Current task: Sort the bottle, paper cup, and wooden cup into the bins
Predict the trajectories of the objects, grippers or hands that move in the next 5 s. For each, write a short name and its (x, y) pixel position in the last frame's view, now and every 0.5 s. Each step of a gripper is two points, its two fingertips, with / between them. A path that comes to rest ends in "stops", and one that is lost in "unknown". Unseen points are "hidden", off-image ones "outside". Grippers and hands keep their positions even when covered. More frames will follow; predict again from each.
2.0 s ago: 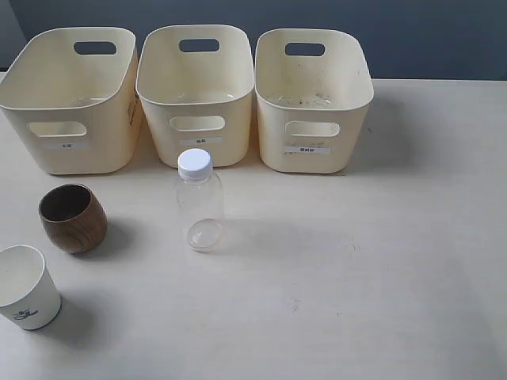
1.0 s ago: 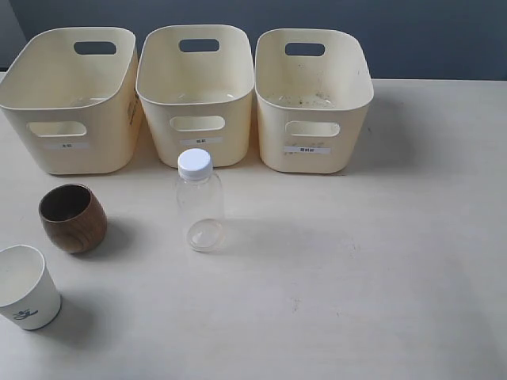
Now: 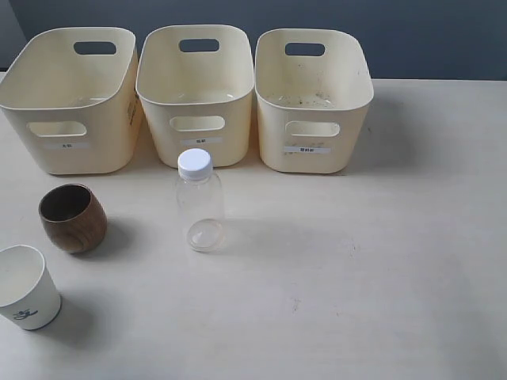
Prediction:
clear plastic bottle with white cap: (200, 201) (200, 201) (200, 201) (200, 201) (200, 201) (200, 201) (200, 201) (200, 201) (202, 198) (212, 120) (242, 80)
robot's right gripper: outside outside (373, 130)/(373, 130) (174, 217)/(176, 214) (58, 318)/(115, 247) (47, 342)/(102, 263) (45, 321)/(100, 249) (54, 327)/(106, 259) (71, 312)/(102, 273) (58, 248)/(95, 209) (120, 63)/(164, 39)

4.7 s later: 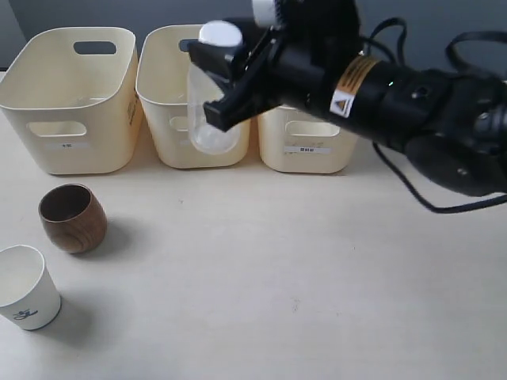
clear plastic bottle with white cap: (215, 89) (260, 74) (305, 60) (322, 63) (321, 79) (320, 95) stops
white paper cup: (26, 287) (26, 287) (26, 287) (26, 287) (26, 287) (26, 287) (26, 287) (26, 287) (26, 287) (26, 287) (53, 226)
robot's right gripper: (61, 172)/(105, 135) (152, 33)/(192, 15) (205, 84)/(235, 72) (208, 138)/(234, 126) (210, 156)/(237, 144) (186, 92)/(217, 71) outside outside outside outside outside

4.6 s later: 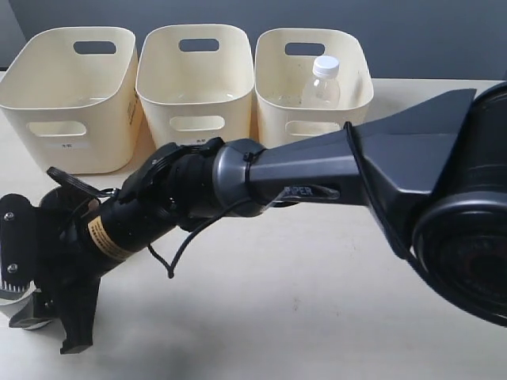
white paper cup: (26, 287) (63, 204) (99, 121) (135, 44) (166, 63) (196, 82) (209, 90) stops
brown wooden cup: (73, 218) (73, 218) (73, 218) (73, 218) (73, 218) (73, 218) (73, 218) (73, 218) (73, 218) (73, 214) (74, 208)
robot's right gripper: outside outside outside outside (70, 156)/(71, 155) (74, 190)/(88, 176) outside outside outside outside outside

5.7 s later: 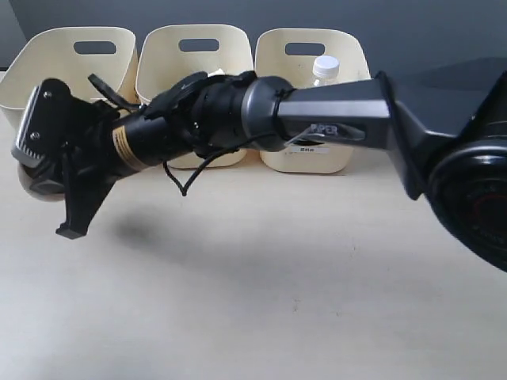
brown wooden cup: (50, 168) (22, 43) (75, 60) (81, 77) (69, 96) stops
robot's right gripper: outside outside outside outside outside outside (18, 71)/(18, 71) (37, 64)/(37, 64) (301, 84)/(301, 84) outside outside

